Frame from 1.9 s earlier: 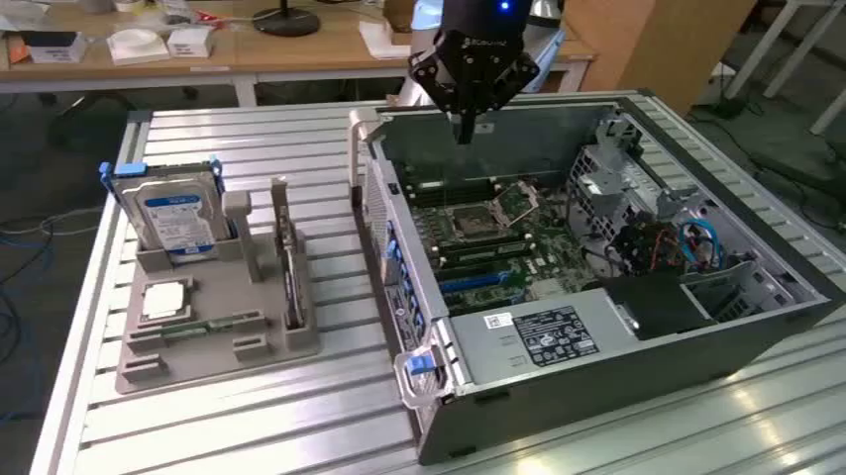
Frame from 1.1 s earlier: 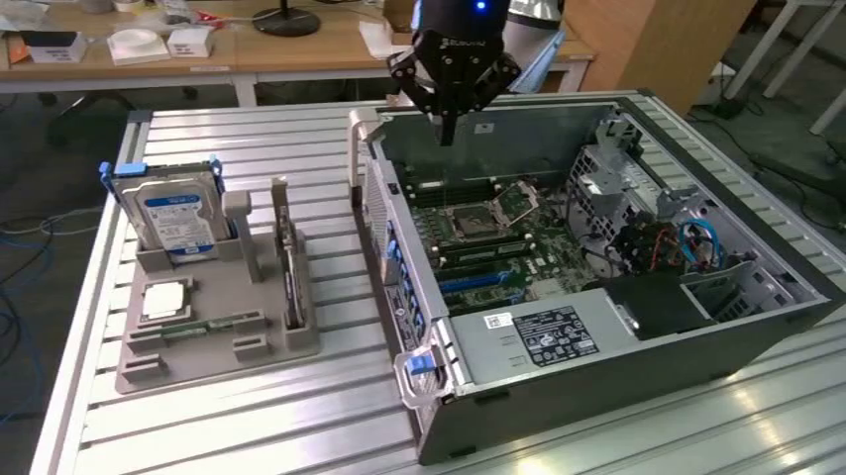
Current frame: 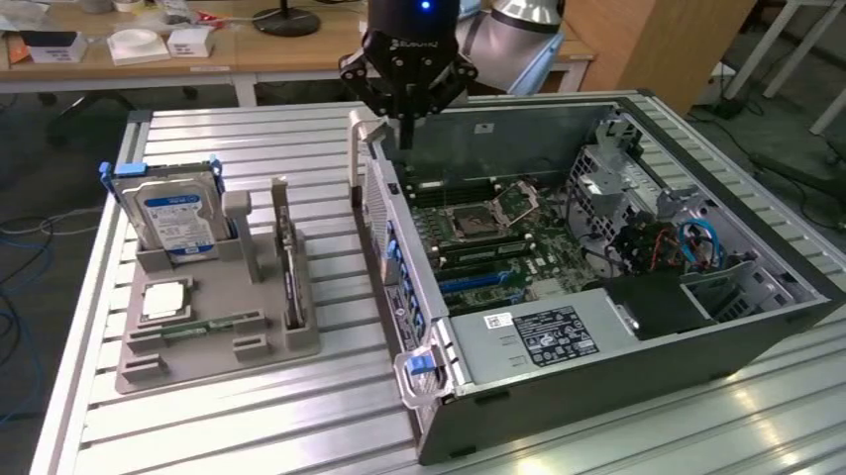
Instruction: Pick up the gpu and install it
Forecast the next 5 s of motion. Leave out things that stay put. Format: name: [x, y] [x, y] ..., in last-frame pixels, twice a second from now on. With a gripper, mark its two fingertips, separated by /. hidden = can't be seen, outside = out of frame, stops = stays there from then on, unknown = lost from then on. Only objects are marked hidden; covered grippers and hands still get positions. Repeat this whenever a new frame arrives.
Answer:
gripper: [404, 148]/[404, 148] [387, 150]/[387, 150] [370, 151]/[370, 151] [352, 153]/[352, 153] [336, 155]/[336, 155] [320, 157]/[319, 157] [301, 159]/[301, 159] [284, 161]/[283, 161] [266, 163]/[265, 163] stops

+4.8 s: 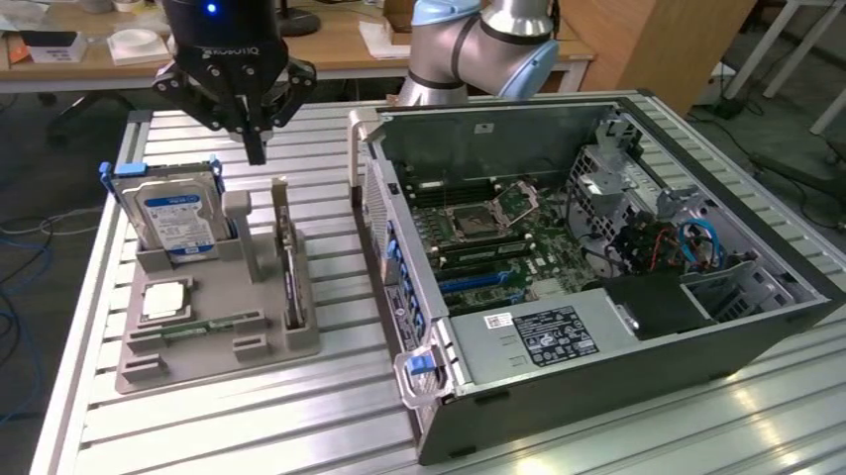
gripper: [259, 164]/[259, 164] [264, 164]/[254, 164] [273, 163]/[244, 165] [282, 165]/[233, 169] [284, 164]/[231, 170] [283, 165]/[231, 174] [284, 173]/[232, 181] [285, 182]/[234, 190] [286, 189]/[235, 197] [288, 195]/[238, 204] [289, 201]/[240, 209]

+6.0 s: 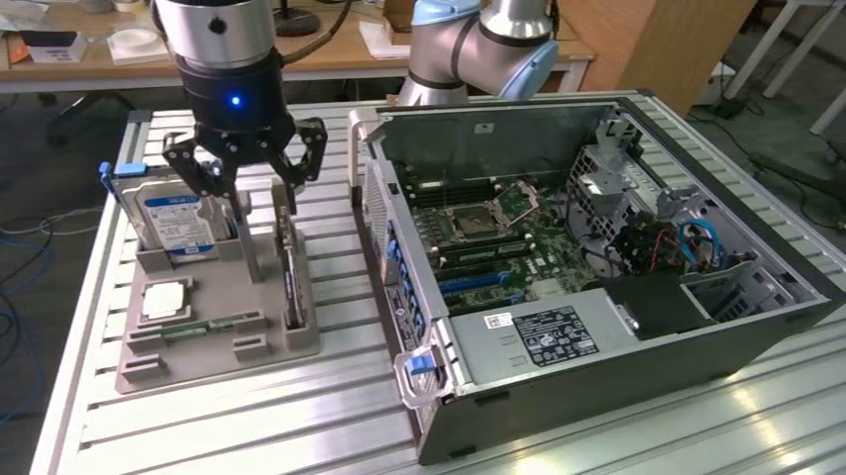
gripper: [291, 213]/[243, 221] [292, 220]/[245, 228] [293, 226]/[247, 234] [294, 233]/[248, 241] [295, 240]/[250, 248] [297, 247]/[252, 255] [300, 252]/[255, 260] [302, 256]/[258, 263] [305, 259]/[261, 266] [307, 263]/[263, 269] [308, 267]/[265, 273]

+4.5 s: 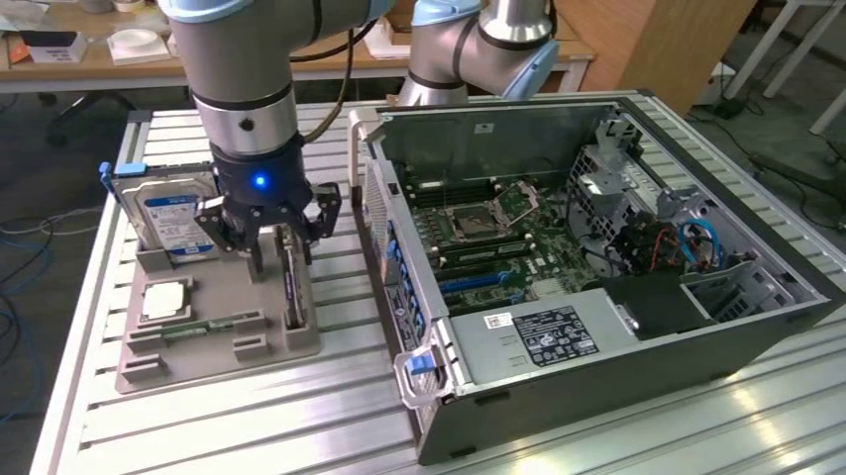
gripper: [307, 263]/[263, 269] [308, 267]/[265, 273] [309, 270]/[266, 277] [309, 271]/[266, 278] [309, 271]/[266, 278] [309, 270]/[266, 277] [309, 270]/[266, 277] [309, 271]/[266, 278] [307, 271]/[268, 278] [300, 274]/[277, 277] [295, 275]/[281, 277]

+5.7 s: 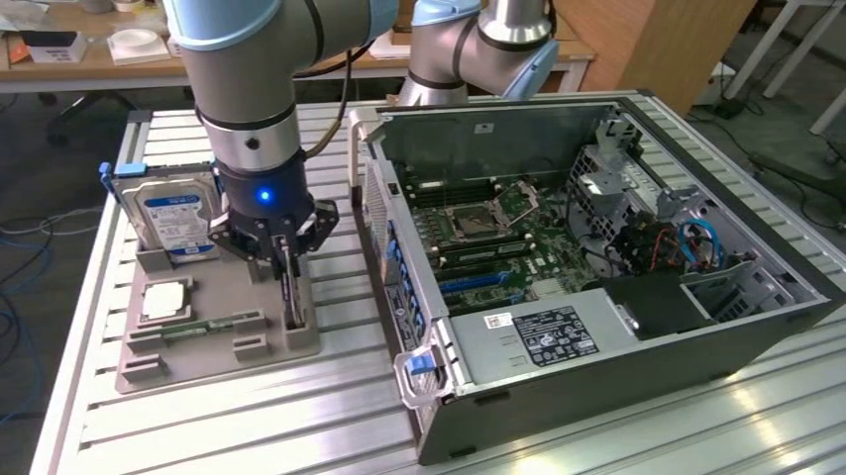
graphics card: [287, 261] [286, 259] [284, 256] [282, 246] [279, 234] [277, 221] [274, 208] [271, 193] [268, 179] [264, 161] [267, 150]
gripper: [295, 275]/[281, 277] [295, 275]/[281, 277] [294, 268]/[280, 271] [292, 256]/[277, 258] [290, 243]/[275, 245] [287, 229]/[272, 231] [285, 214]/[269, 216] [282, 198]/[265, 200] [279, 180]/[262, 182] [276, 162]/[258, 164] [273, 142]/[254, 144]

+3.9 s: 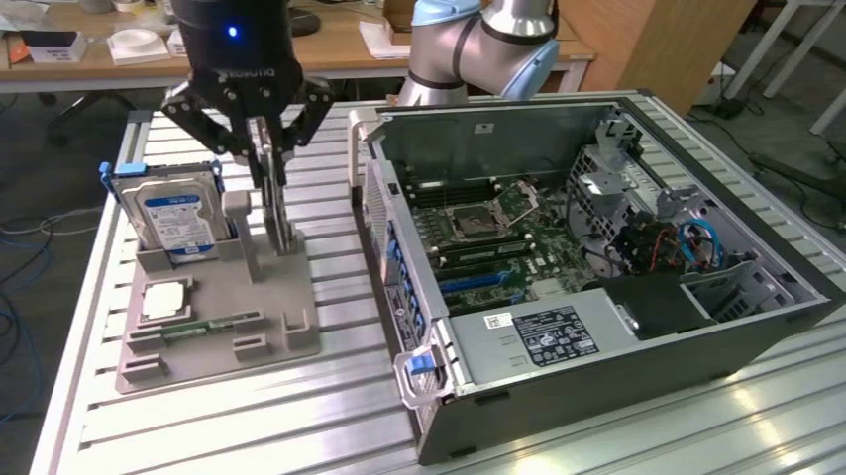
graphics card: [268, 182] [265, 165] [266, 152] [273, 144] [280, 137] [305, 134] [331, 132] [356, 130] [377, 128] [396, 127] [413, 126]
gripper: [280, 184]/[262, 186] [277, 166]/[259, 168] [273, 146]/[255, 148] [271, 137]/[252, 139] [288, 136]/[269, 138] [314, 134]/[295, 135] [338, 132]/[320, 133] [361, 130]/[343, 132] [380, 129]/[363, 130] [398, 127]/[382, 129] [416, 126]/[400, 127]

